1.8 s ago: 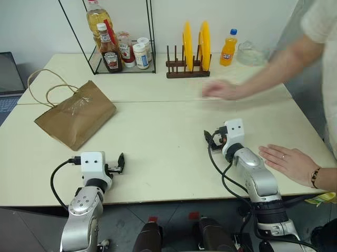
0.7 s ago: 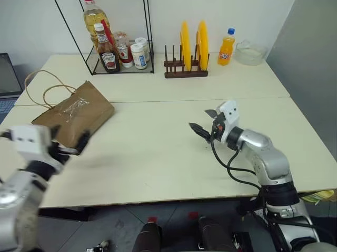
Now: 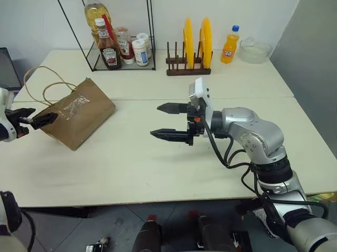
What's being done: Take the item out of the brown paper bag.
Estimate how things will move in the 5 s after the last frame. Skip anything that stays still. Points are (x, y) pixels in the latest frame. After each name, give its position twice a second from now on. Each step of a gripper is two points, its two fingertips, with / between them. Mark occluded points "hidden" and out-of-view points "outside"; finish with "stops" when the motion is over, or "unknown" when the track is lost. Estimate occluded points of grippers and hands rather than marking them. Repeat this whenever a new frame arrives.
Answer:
brown paper bag: (76, 114) (76, 116) (88, 107) (139, 108) (167, 106) (170, 106) (167, 107) (162, 106) (161, 107) (166, 107) (168, 107)
left gripper: (36, 110)/(58, 114) (59, 117)/(65, 118) (73, 107)/(76, 108) (125, 101)/(127, 104) (154, 96)/(156, 99) (158, 98)/(160, 101) (145, 88)/(150, 105) (123, 75)/(134, 94) (118, 113)/(135, 126) (125, 145)/(145, 154) (126, 145)/(146, 154)
right gripper: (150, 132)/(157, 108) (154, 127)/(163, 105) (161, 129)/(171, 107) (178, 129)/(190, 108) (193, 127)/(207, 110) (199, 127)/(215, 112) (202, 126)/(219, 111) (206, 97)/(225, 83) (189, 78)/(204, 64) (176, 80)/(186, 68) (179, 86)/(186, 77)

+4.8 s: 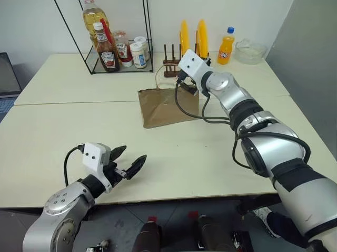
brown paper bag: (168, 107) (168, 107) (168, 108) (168, 111) (169, 116) (174, 130) (177, 133) stops
left gripper: (126, 146)/(147, 155) (125, 144)/(145, 153) (123, 141)/(143, 151) (125, 137)/(143, 147) (127, 141)/(144, 153) (123, 155)/(137, 170) (130, 165)/(142, 183) (138, 170)/(149, 188) (145, 172)/(155, 191) (149, 172)/(159, 191) (150, 172)/(160, 191)
right gripper: (179, 84)/(186, 74) (180, 88)/(185, 81) (181, 92)/(184, 89) (186, 103)/(187, 100) (187, 117)/(188, 114) (191, 136)/(191, 129) (196, 173)/(191, 148) (194, 176)/(189, 149) (192, 177)/(188, 149) (194, 179)/(190, 152) (194, 180)/(189, 153)

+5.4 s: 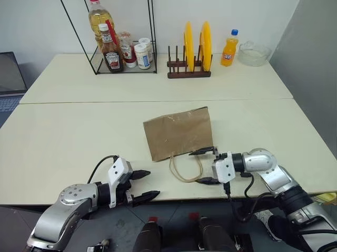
brown paper bag: (178, 133) (179, 133) (179, 133) (180, 127) (180, 126) (178, 124) (179, 126) (179, 127) (174, 130) (175, 129) (176, 128)
cola bottle with red label: hidden hidden hidden hidden hidden hidden (179, 132) (178, 131) (172, 134) (173, 132) (174, 131)
left gripper: (151, 172)/(161, 192) (154, 172)/(164, 191) (160, 171)/(169, 189) (173, 162)/(186, 172) (189, 162)/(194, 165) (188, 161)/(190, 163) (187, 161)/(189, 162) (181, 163)/(184, 168) (159, 167)/(166, 184) (170, 144)/(176, 167) (188, 125)/(193, 153)
right gripper: (194, 181)/(189, 154) (186, 172)/(185, 145) (179, 160)/(179, 145) (174, 146)/(172, 142) (176, 146)/(174, 142) (176, 126)/(174, 122) (171, 94)/(170, 91) (170, 84)/(169, 82) (167, 86)/(166, 82) stops

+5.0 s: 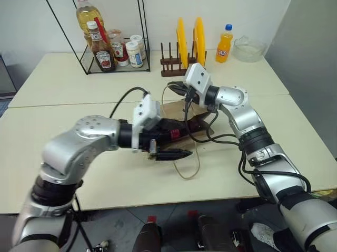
brown paper bag: (176, 128) (175, 126) (173, 125) (172, 124) (172, 122) (173, 122) (170, 126) (167, 124) (170, 124) (173, 125) (174, 124)
cola bottle with red label: (174, 131) (174, 130) (173, 128) (172, 126) (171, 123) (173, 127) (172, 130) (171, 129) (171, 128) (171, 126) (163, 123)
left gripper: (188, 125)/(193, 153) (185, 122)/(192, 145) (181, 119)/(191, 137) (176, 116)/(188, 132) (176, 112)/(190, 126) (177, 115)/(187, 131) (177, 119)/(186, 133) (174, 120)/(182, 134) (172, 118)/(180, 136) (169, 117)/(177, 138) (160, 113)/(168, 137)

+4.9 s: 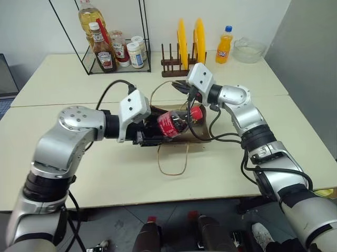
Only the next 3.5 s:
brown paper bag: (174, 124) (174, 123) (171, 122) (170, 120) (170, 118) (174, 110) (180, 107) (182, 107)
cola bottle with red label: (167, 124) (149, 118) (117, 111) (102, 116) (87, 120) (90, 118) (93, 116) (96, 117)
left gripper: (164, 114)/(172, 139) (145, 109)/(152, 133) (111, 102)/(123, 121) (93, 101)/(108, 116) (75, 101)/(93, 111) (104, 108)/(124, 123) (110, 128)/(131, 136) (101, 137)/(126, 141)
right gripper: (172, 84)/(173, 81) (171, 84)/(172, 81) (172, 83)/(173, 80) (173, 82)/(175, 79) (174, 80)/(176, 77) (175, 78)/(184, 65) (199, 90)/(217, 74) (220, 112)/(242, 102)

